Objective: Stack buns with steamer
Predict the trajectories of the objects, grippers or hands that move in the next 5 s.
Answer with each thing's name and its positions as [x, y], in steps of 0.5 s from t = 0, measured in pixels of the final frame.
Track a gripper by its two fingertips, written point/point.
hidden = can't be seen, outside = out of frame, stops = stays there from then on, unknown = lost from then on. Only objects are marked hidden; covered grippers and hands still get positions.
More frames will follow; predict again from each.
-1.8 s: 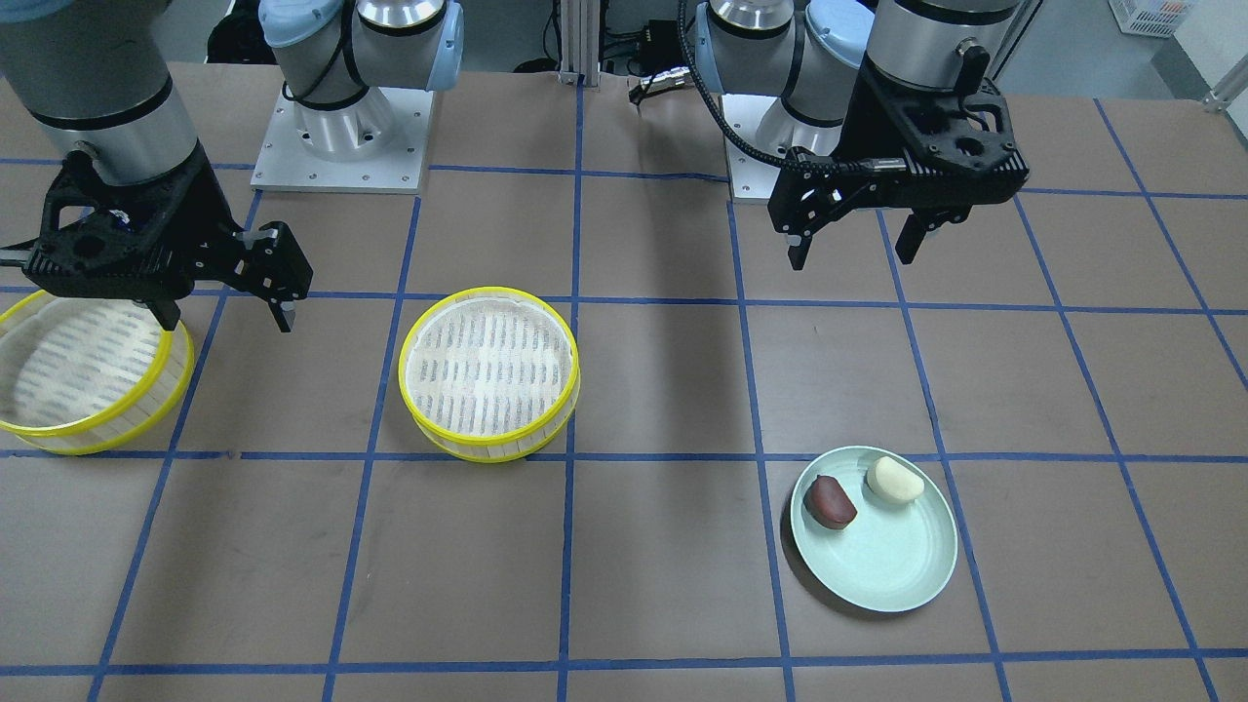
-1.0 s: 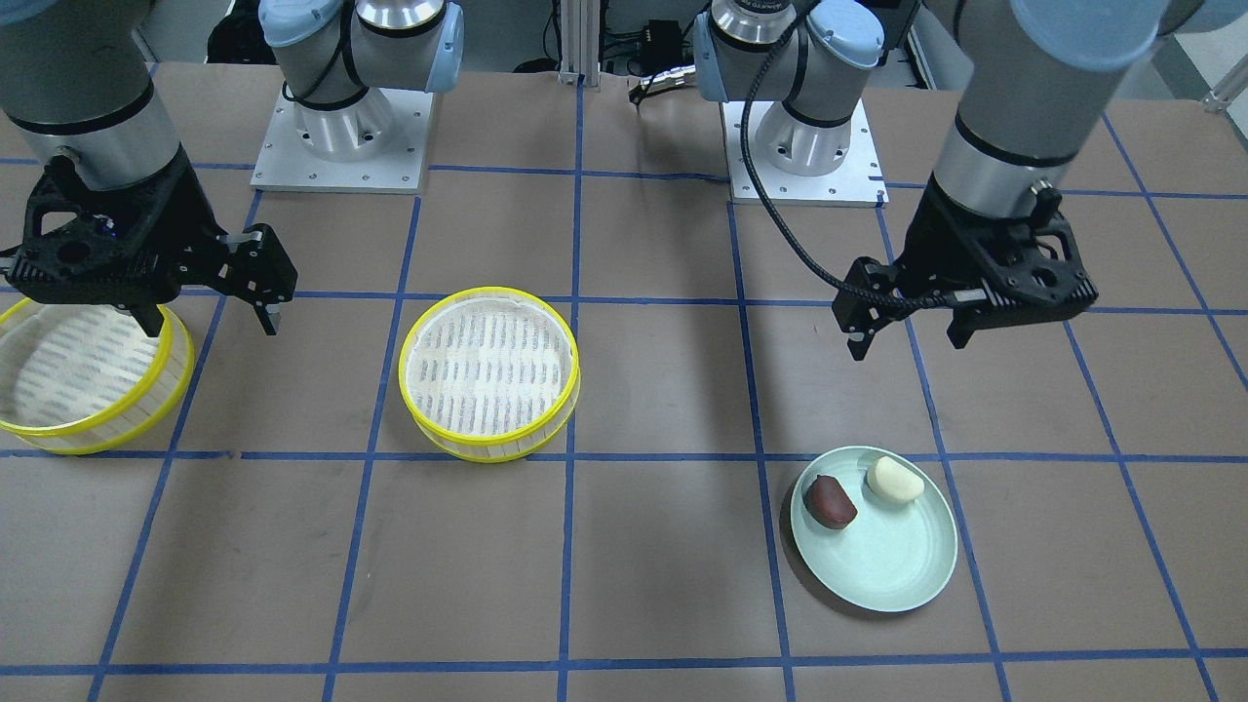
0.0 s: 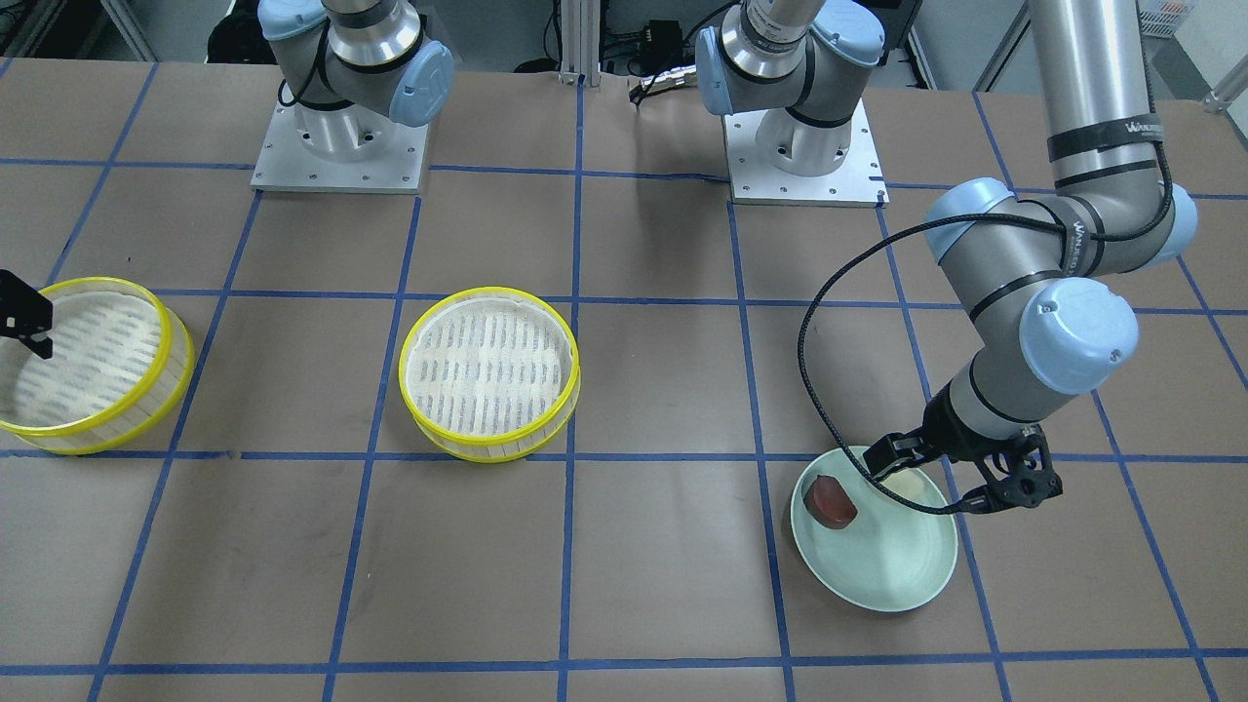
yellow-rimmed steamer tray: [86, 365] [84, 365] [82, 365] [78, 367] [85, 349] [116, 322] [165, 301] [200, 299] [231, 302] [263, 306] [297, 311]
white bun: [895, 480] [897, 482] [898, 485] [901, 487] [823, 459] [682, 412] [533, 364] hidden hidden hidden hidden
robot's left gripper: [945, 458]/[877, 475] [934, 479]/[870, 497] [919, 483]/[868, 498] [897, 492]/[888, 494] [846, 468]/[836, 470] [656, 400]/[647, 402] [519, 356]/[511, 358] [515, 354]/[508, 356] [523, 357]/[514, 360] [541, 359]/[481, 375] [575, 367]/[502, 383]
robot's right gripper: [46, 353]/outside [7, 399]/outside [25, 408]/outside outside outside [20, 351]/[11, 354] [68, 327]/[59, 330] [79, 325]/[69, 328] [117, 332]/[108, 335] [167, 336]/[158, 339] [189, 338]/[181, 341]

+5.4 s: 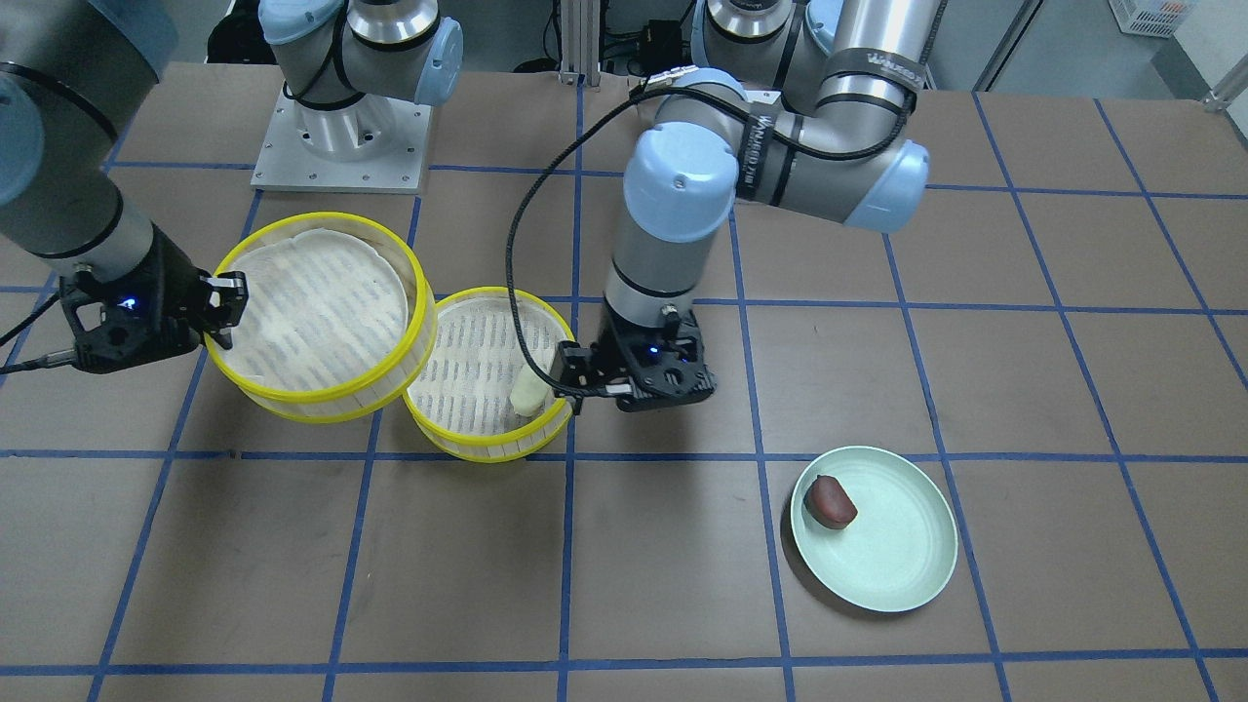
yellow-rimmed steamer tray: [322, 316] [380, 326] [438, 337] [486, 345] stops
brown bun: [831, 501] [831, 501] [831, 501] [831, 501] [831, 501] [834, 502] [838, 503] [812, 483] [777, 456] [657, 400] [527, 342]
robot's left gripper: [648, 396]/[573, 408] [849, 440]/[775, 448] [901, 460]/[834, 470] [894, 490]/[830, 503] [872, 495]/[812, 509] [857, 501]/[811, 512] [841, 507]/[826, 511] [846, 499]/[839, 501] [785, 460]/[779, 462] [624, 386]/[617, 387] [523, 334]/[514, 336]
robot's right gripper: [228, 341]/[220, 343] [334, 346]/[326, 347] [383, 357]/[375, 359] [399, 359]/[392, 361] [399, 362]/[391, 363] [398, 361]/[390, 362] [419, 355]/[365, 364] [408, 353]/[320, 363] [353, 300]/[242, 306] [308, 297]/[194, 290] [301, 297]/[188, 285]

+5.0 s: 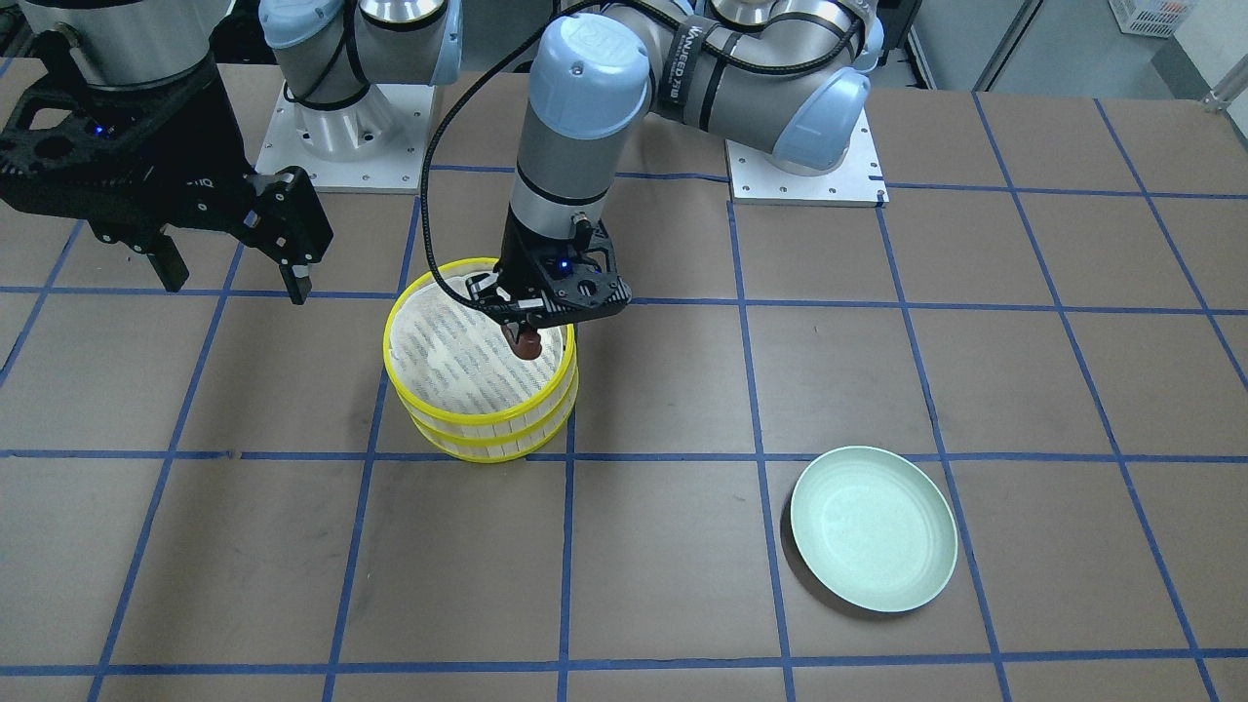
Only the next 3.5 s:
robot's left gripper: [528, 337]/[520, 339] [528, 327]/[485, 334] [565, 336]/[493, 349] [664, 362]/[582, 371] [848, 322]/[759, 329] [893, 272]/[801, 281] stops

